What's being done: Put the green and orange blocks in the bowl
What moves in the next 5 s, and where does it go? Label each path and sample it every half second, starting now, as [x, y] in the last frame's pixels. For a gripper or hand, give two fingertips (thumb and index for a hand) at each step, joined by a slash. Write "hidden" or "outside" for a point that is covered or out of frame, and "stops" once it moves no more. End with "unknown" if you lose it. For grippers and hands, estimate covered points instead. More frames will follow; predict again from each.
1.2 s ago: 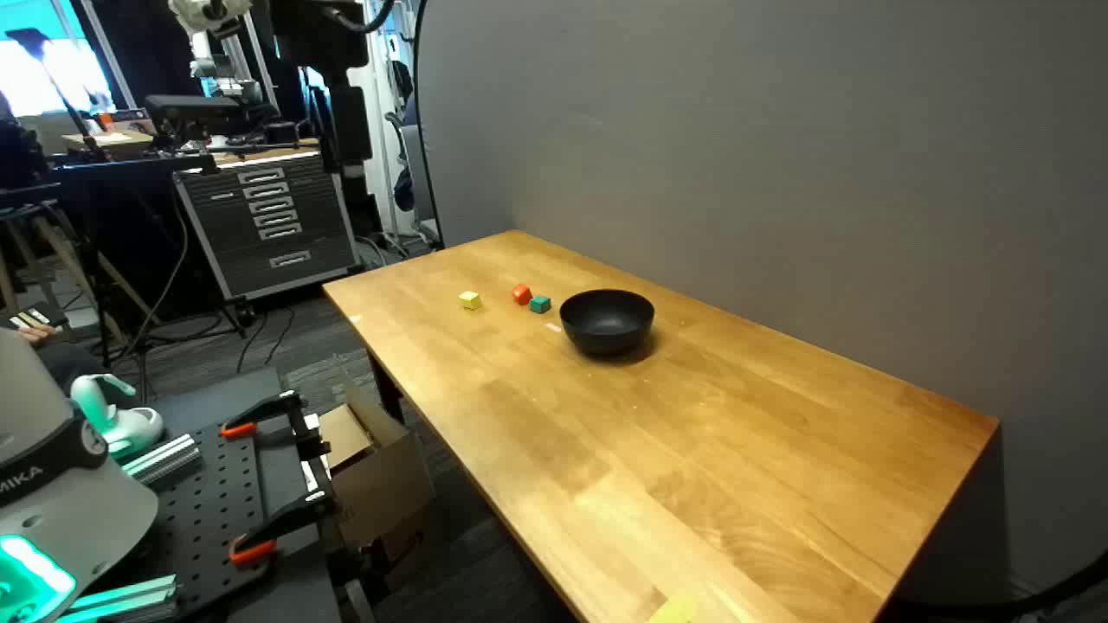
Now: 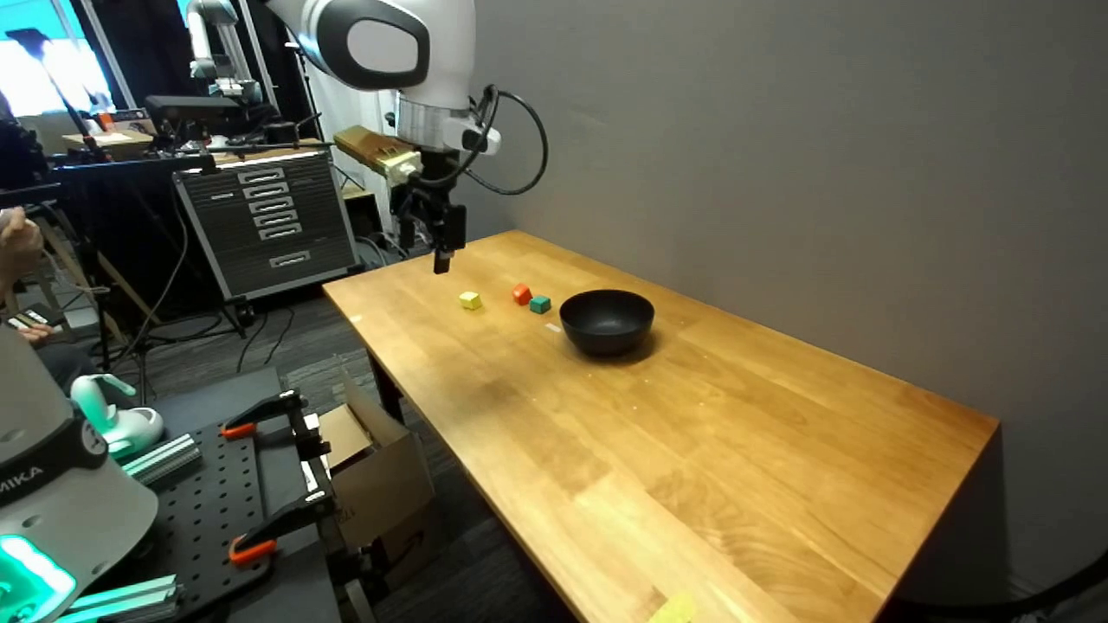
green block: [540, 305] [540, 305] [540, 305] [540, 305] [549, 298] [572, 280] [596, 263] [607, 311] [611, 327] stops
human hand: [17, 213]/[31, 222] [60, 201]/[74, 201] [89, 195]/[101, 196] [94, 196]/[106, 196] [78, 207]/[91, 208] [43, 232]/[58, 234] [9, 256]/[26, 260] [15, 221]/[31, 222] [24, 208]/[42, 208] [36, 205]/[53, 203] [45, 202]/[62, 201]
gripper: [441, 272]/[408, 249] [491, 295]/[456, 279] [526, 312]/[494, 300] [557, 314]/[524, 310] [564, 310]/[541, 308] [561, 299]/[548, 298] [611, 262]/[595, 266] [600, 280]/[566, 280] [525, 269]/[494, 258] [502, 285]/[469, 274] [527, 291]/[492, 289]

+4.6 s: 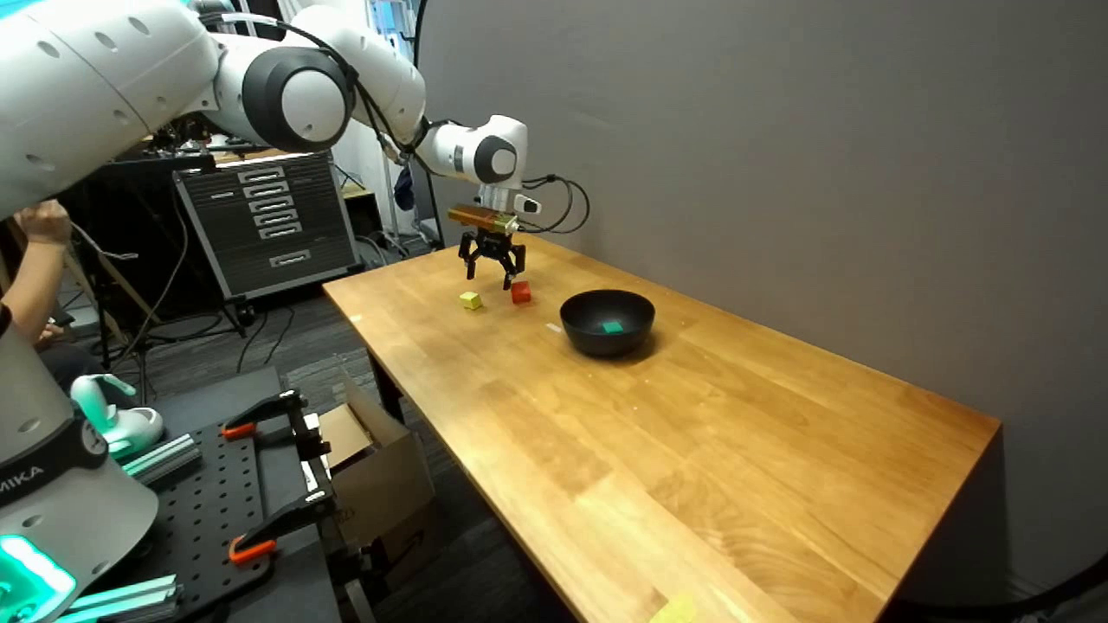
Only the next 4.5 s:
orange block: [519, 292] [532, 289] [540, 287] [540, 287] [551, 285] [570, 281] [599, 296] [611, 310] [611, 322] [611, 332]
human hand: [38, 204]/[55, 202] [47, 202]/[64, 200] [57, 203]/[74, 201] [69, 209]/[86, 207] outside outside outside outside outside outside
gripper: [506, 288]/[472, 279] [530, 290]/[495, 289] [549, 275]/[515, 279] [556, 281]/[522, 286] [552, 292]/[534, 295] [581, 287]/[567, 291] [623, 274]/[609, 279] [593, 287]/[562, 286] [537, 271]/[506, 255] [510, 257]/[481, 238]

